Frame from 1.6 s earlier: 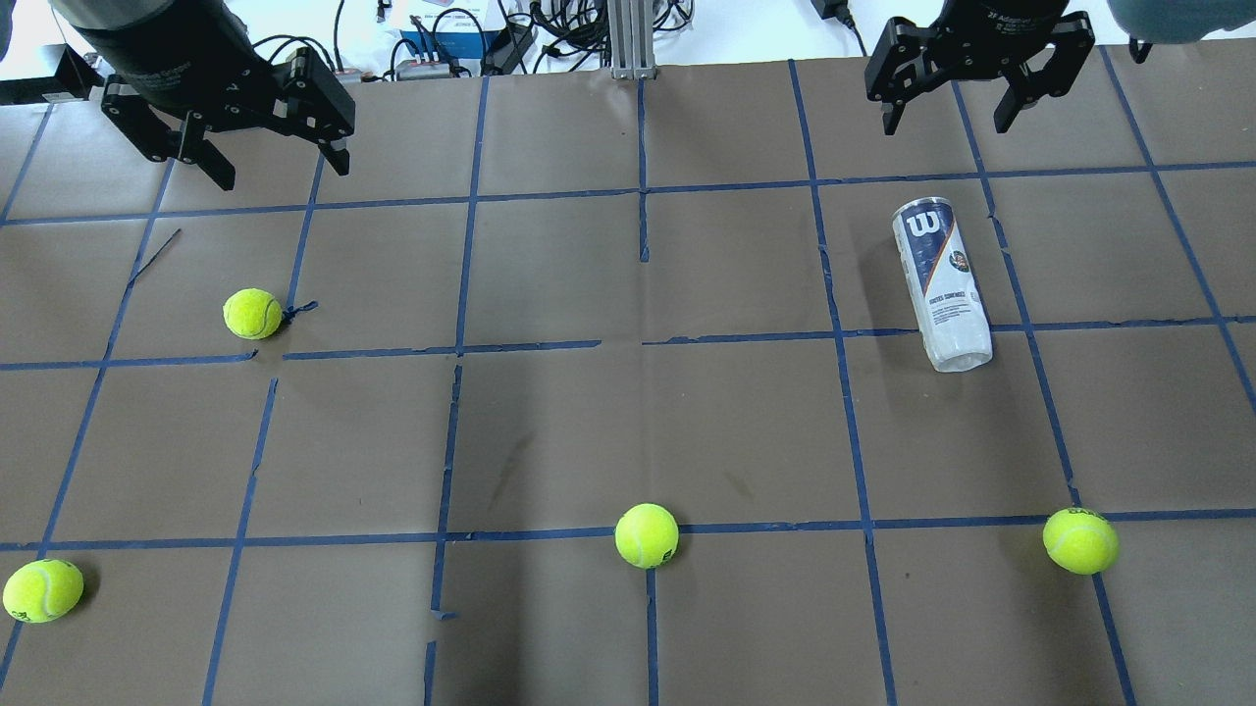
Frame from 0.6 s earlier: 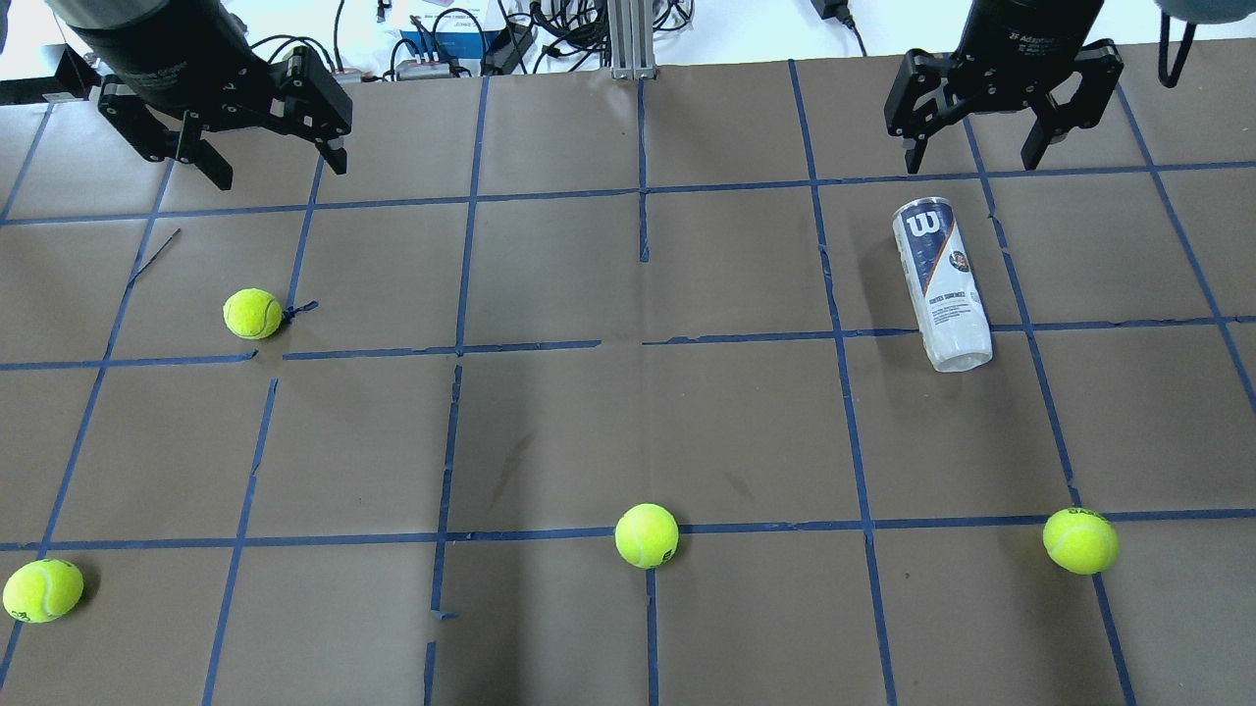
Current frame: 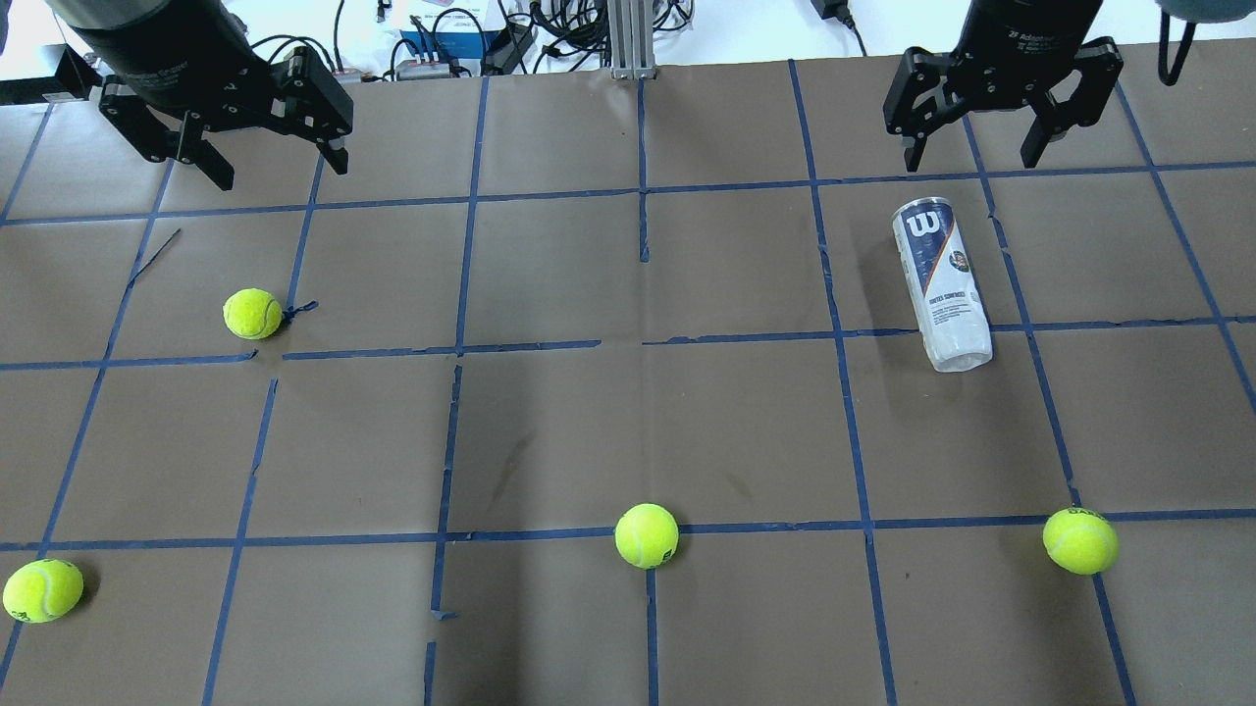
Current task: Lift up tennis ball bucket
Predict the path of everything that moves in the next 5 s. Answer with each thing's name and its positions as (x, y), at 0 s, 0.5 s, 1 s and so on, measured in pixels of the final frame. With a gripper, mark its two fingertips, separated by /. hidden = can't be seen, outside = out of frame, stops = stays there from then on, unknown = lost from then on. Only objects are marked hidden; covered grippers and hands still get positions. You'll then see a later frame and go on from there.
robot's right gripper: (915, 164)/(1022, 160) (914, 164)/(1021, 161) (915, 164)/(1022, 161) (913, 166)/(1020, 162) (912, 167)/(1019, 163) (912, 167)/(1019, 163) (913, 166)/(1021, 163) (907, 150)/(1015, 152) stops

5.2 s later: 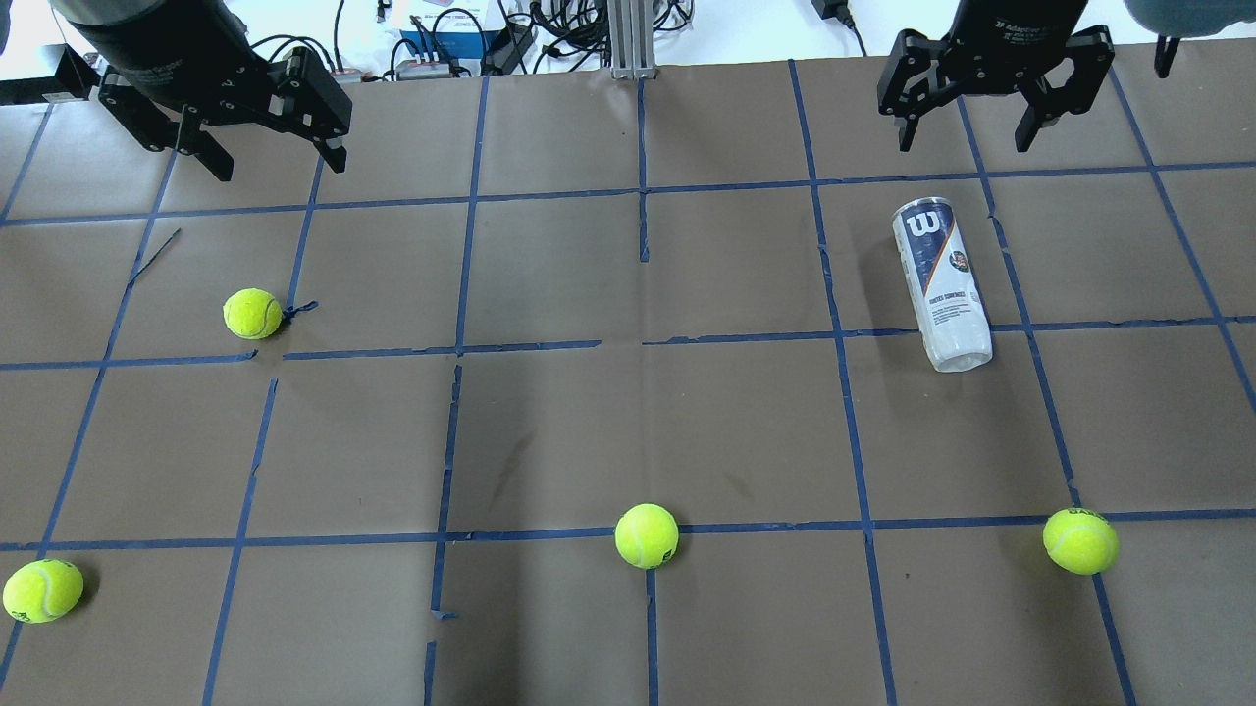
white and navy tennis ball can: (942, 284) (942, 284) (942, 284) (942, 284) (942, 284) (942, 284) (942, 284) (942, 284) (932, 272) (909, 243) (876, 215)
robot's right gripper: (908, 143)/(1015, 143) (903, 140)/(1010, 141) (887, 140)/(993, 144) (877, 151)/(980, 149) (936, 197)/(1026, 191) (926, 256)/(1004, 251) (927, 270)/(999, 265) (918, 277)/(988, 274) (910, 290)/(976, 287) (919, 281)/(964, 278) (843, 230)/(890, 214)

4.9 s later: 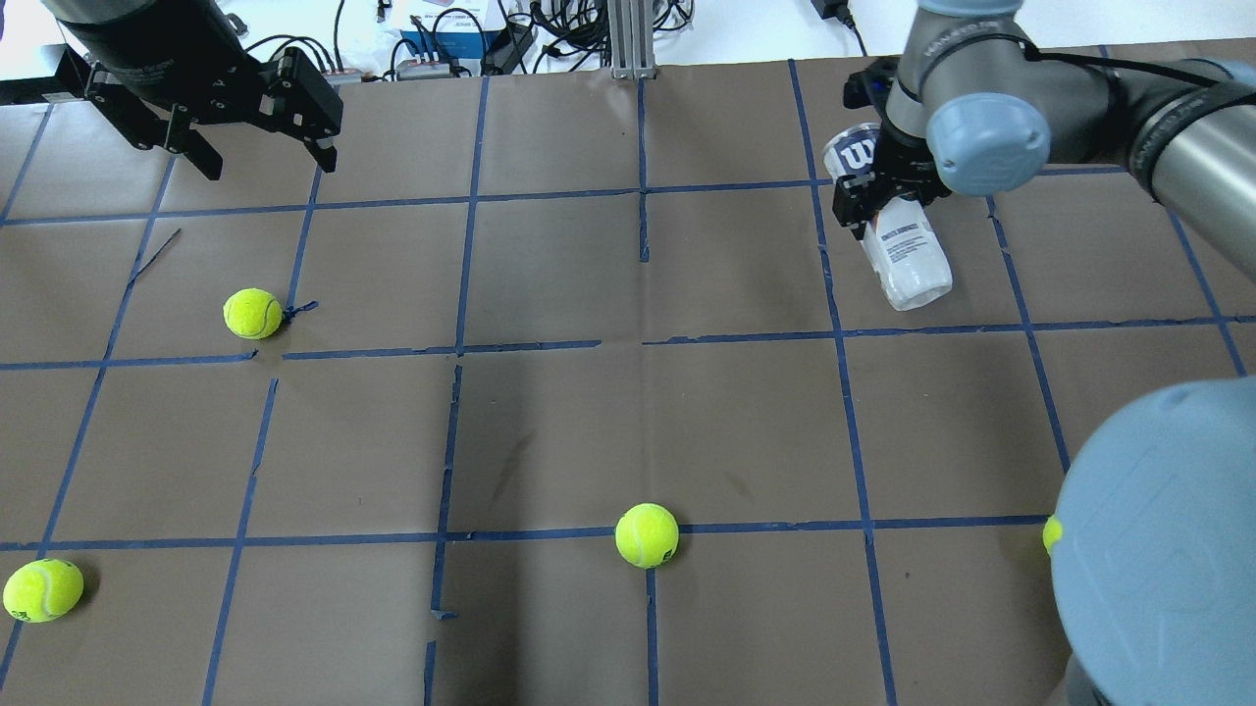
white and navy tennis ball can: (889, 218) (768, 192) (698, 191) (666, 200) (654, 213) (651, 227) (650, 238) stops
robot's left gripper: (223, 171)/(328, 164) (220, 171)/(326, 163) (220, 170)/(326, 163) (220, 171)/(326, 163) (220, 171)/(326, 163) (221, 171)/(326, 164) (224, 172)/(329, 164) (233, 167)/(336, 161) (323, 177)/(407, 165) (456, 204)/(518, 177) (543, 232)/(589, 203)
robot's right gripper: (859, 234)/(906, 220) (741, 216)/(779, 185) (685, 216)/(709, 175) (658, 231)/(670, 186) (657, 240)/(659, 194) (654, 261)/(655, 211) (656, 271)/(656, 211) (652, 211)/(658, 146) (702, 139)/(741, 78) (818, 113)/(888, 70) (899, 139)/(990, 113)

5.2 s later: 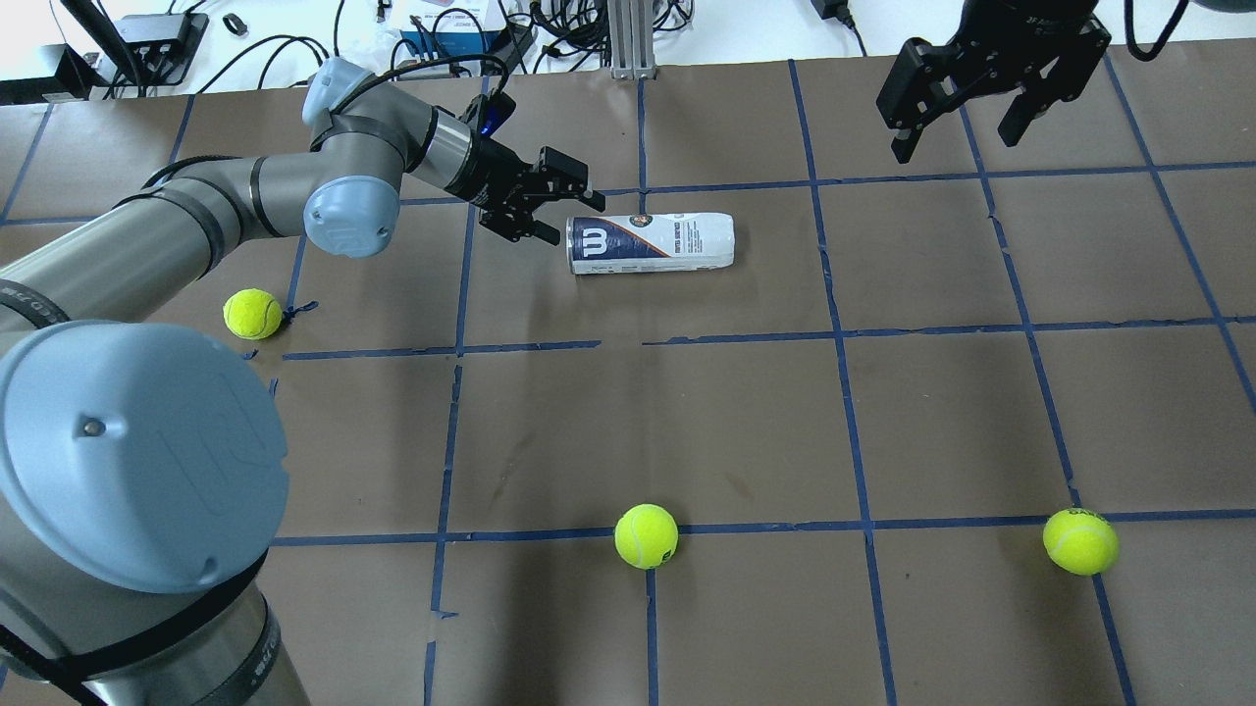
white and navy tennis ball can: (650, 241) (654, 240) (657, 226) (605, 203) (550, 179) (531, 179) (532, 193) (533, 206) stops
robot's left gripper: (561, 237)/(602, 206) (588, 244)/(619, 218) (625, 207)/(629, 203) (569, 128)/(574, 125) (548, 135)/(552, 136) (543, 160)/(547, 161) (547, 179)/(552, 180) (551, 193)/(556, 194) (530, 183)/(573, 194) (483, 135)/(566, 153) (322, 162)/(424, 169)
robot's right gripper: (903, 154)/(1002, 139) (900, 180)/(1004, 178) (902, 180)/(1006, 179) (886, 160)/(987, 161) (880, 159)/(981, 160) (883, 160)/(984, 160) (884, 168)/(985, 167) stops

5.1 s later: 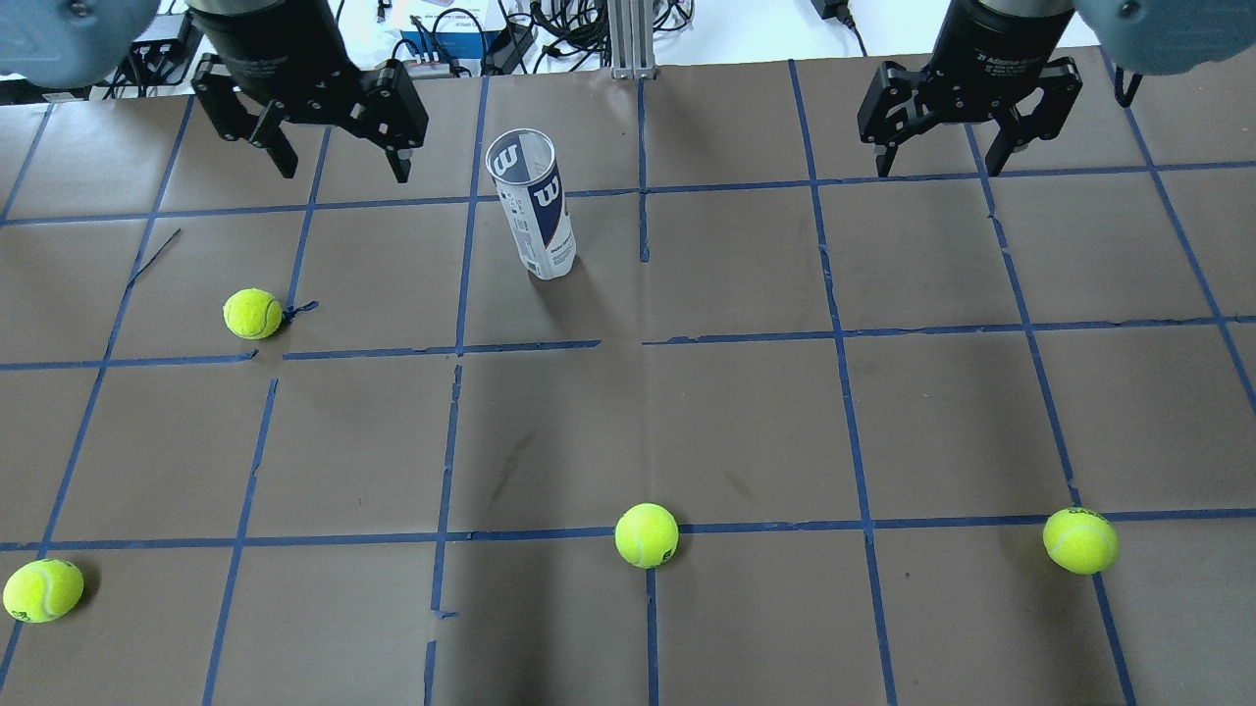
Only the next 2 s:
robot's left gripper: (298, 172)/(402, 176) (261, 203)/(367, 195) stops

